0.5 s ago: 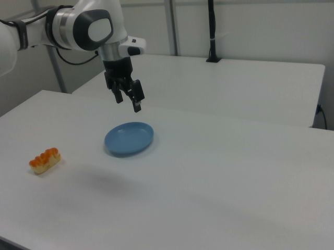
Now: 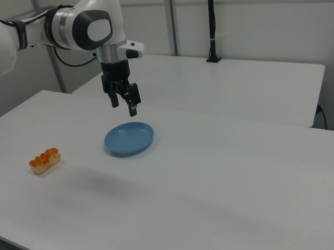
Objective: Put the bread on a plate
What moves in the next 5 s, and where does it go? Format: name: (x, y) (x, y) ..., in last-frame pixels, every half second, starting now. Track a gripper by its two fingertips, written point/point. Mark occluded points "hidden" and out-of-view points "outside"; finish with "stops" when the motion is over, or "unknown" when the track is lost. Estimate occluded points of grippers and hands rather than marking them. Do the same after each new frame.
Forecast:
orange-topped bread: (45, 160) (45, 160) (45, 160) (45, 160) (45, 160) (44, 160) (41, 160) (38, 160) (46, 150) (70, 125) (94, 117)
gripper: (133, 115)/(116, 107) (130, 117)/(114, 110) (121, 121)/(105, 114) (92, 120)/(77, 115) (68, 134)/(55, 128) (52, 151)/(40, 146) (47, 162)/(35, 158) (43, 164)/(40, 163) (37, 153)/(36, 153) (63, 116)/(61, 116) (113, 110)/(111, 109)

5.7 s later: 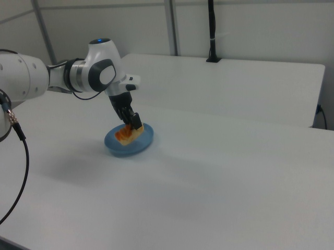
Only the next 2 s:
gripper: (134, 133)/(131, 131) (133, 139)/(125, 133) (131, 122)/(121, 113) (132, 106)/(116, 99) (143, 108)/(124, 102)

